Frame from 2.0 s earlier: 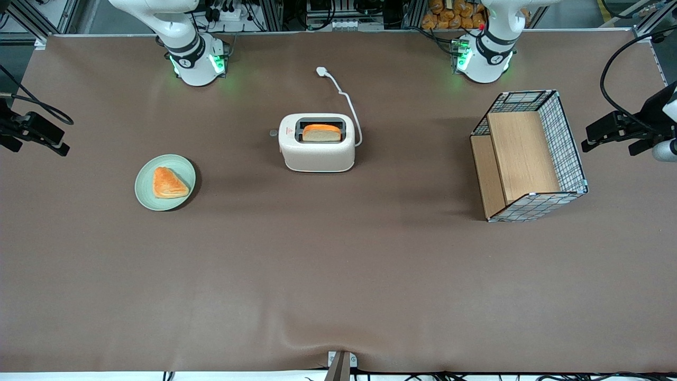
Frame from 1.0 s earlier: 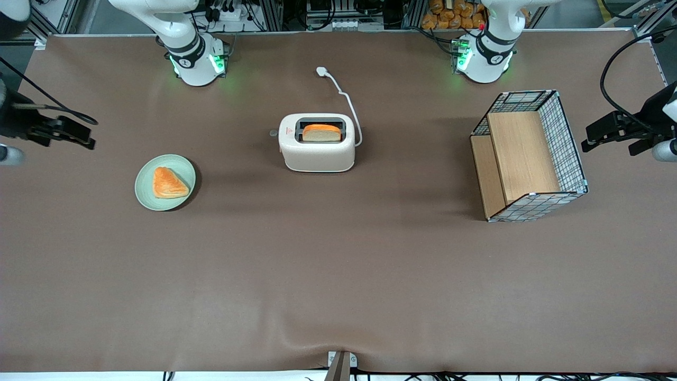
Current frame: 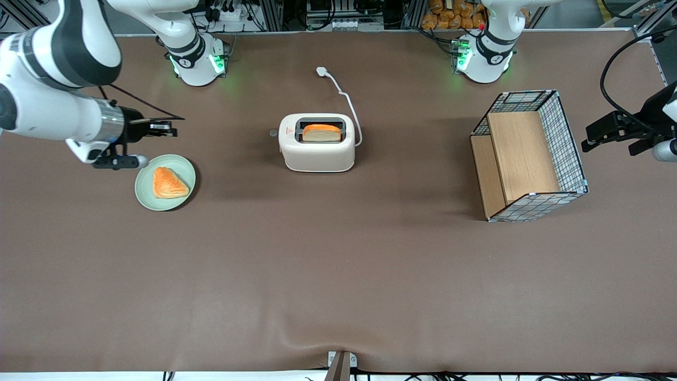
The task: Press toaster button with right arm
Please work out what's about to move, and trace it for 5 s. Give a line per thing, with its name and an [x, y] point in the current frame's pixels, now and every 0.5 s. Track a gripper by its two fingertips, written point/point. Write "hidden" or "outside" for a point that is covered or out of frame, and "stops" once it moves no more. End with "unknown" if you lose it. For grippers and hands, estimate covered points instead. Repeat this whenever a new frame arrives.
gripper: [176, 133]/[176, 133] [211, 128]/[211, 128] [250, 120]/[251, 120] [265, 124]/[265, 124] [271, 129]/[271, 129] [274, 131]/[275, 131] [276, 134]/[276, 134] [276, 135]/[276, 135] [274, 137]/[275, 137] [273, 140]/[273, 140] [274, 142]/[274, 142]

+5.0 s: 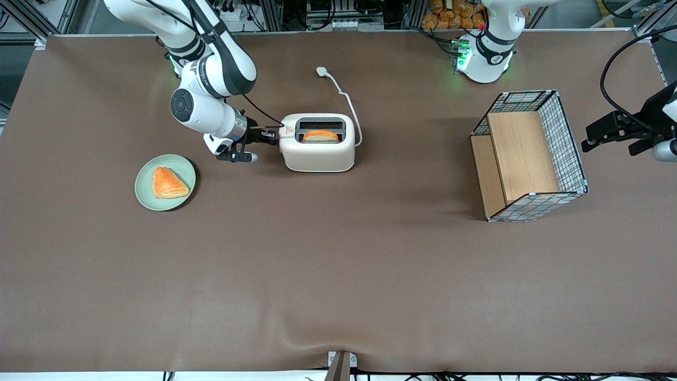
gripper: [274, 142]/[274, 142] [274, 143]/[274, 143] [274, 143]/[274, 143] [274, 143]/[274, 143] [259, 143]/[259, 143] [213, 152]/[228, 149] [123, 166]/[156, 160] [81, 167]/[122, 161] [53, 140]/[98, 135] [41, 142]/[86, 139] [43, 138]/[88, 135]

